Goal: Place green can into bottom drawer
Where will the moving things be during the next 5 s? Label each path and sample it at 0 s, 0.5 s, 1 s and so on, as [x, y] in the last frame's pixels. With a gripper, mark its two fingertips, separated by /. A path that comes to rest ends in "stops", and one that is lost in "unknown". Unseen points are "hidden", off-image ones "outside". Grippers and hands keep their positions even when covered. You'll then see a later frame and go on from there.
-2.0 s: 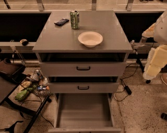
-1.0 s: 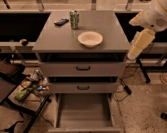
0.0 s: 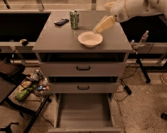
green can: [75, 20] [75, 20] [75, 20] [75, 20] [75, 20] [75, 19] [75, 19] [76, 18] [76, 18] [77, 16] hidden
white paper bowl: [91, 39] [91, 39] [91, 39] [91, 39] [91, 39] [92, 40] [94, 41] stops
robot gripper: [95, 32]/[105, 6] [87, 29]/[100, 4] [79, 25]/[95, 2] [73, 23]/[91, 2] [70, 23]/[90, 7] [68, 21]/[87, 10] [67, 15]/[81, 8] [69, 10]/[79, 6] [70, 10]/[78, 6] [70, 8]/[77, 3] outside

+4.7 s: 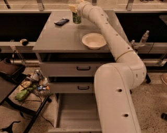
green can: [77, 14] hidden hidden hidden hidden [96, 2] [93, 1] [89, 11] [86, 42] [85, 62] [85, 78]
robot gripper: [69, 6]/[77, 1] outside outside outside outside outside outside outside [81, 26]/[94, 25] [82, 48]/[92, 48] [84, 64]/[92, 64]

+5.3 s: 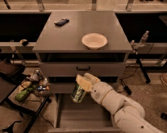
green can: [81, 90] [80, 91] [76, 94] [74, 103] [68, 102] [62, 99] [61, 99] [72, 96] [79, 96] [81, 97] [80, 97]
robot gripper: [78, 77]/[86, 75] [77, 77]/[85, 75] [73, 82]/[81, 78] [72, 92]/[79, 90] [65, 94]/[73, 91] [58, 92]/[66, 89] [56, 92]/[64, 89] [67, 90]/[74, 86] [73, 91]/[79, 86] [75, 92]/[81, 87] [74, 92]/[79, 87]

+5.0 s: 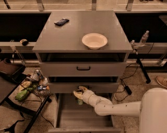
green can: [80, 97] [80, 97] [80, 98] [80, 99] [79, 99] [77, 100] [76, 102] [78, 106] [81, 110] [82, 111] [82, 111]
robot gripper: [74, 92]/[79, 87] [74, 93]/[79, 87] [74, 93]/[79, 88] [74, 94]/[79, 88] [73, 97]/[77, 90] [71, 101]/[74, 92] [70, 104]/[73, 96] [73, 107]/[75, 100] [76, 110]/[78, 103] [77, 111]/[79, 104] [77, 111]/[79, 104]

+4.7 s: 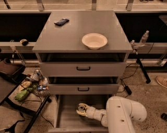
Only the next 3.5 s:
green can: [82, 111] [82, 111] [82, 112] [82, 114] [83, 115] stops
robot gripper: [77, 111]/[79, 104] [77, 111]/[79, 104] [76, 112]/[79, 104] [76, 116]/[82, 101] [76, 119]/[84, 99] [78, 120]/[85, 99] [82, 123]/[90, 100] [85, 125]/[93, 101]

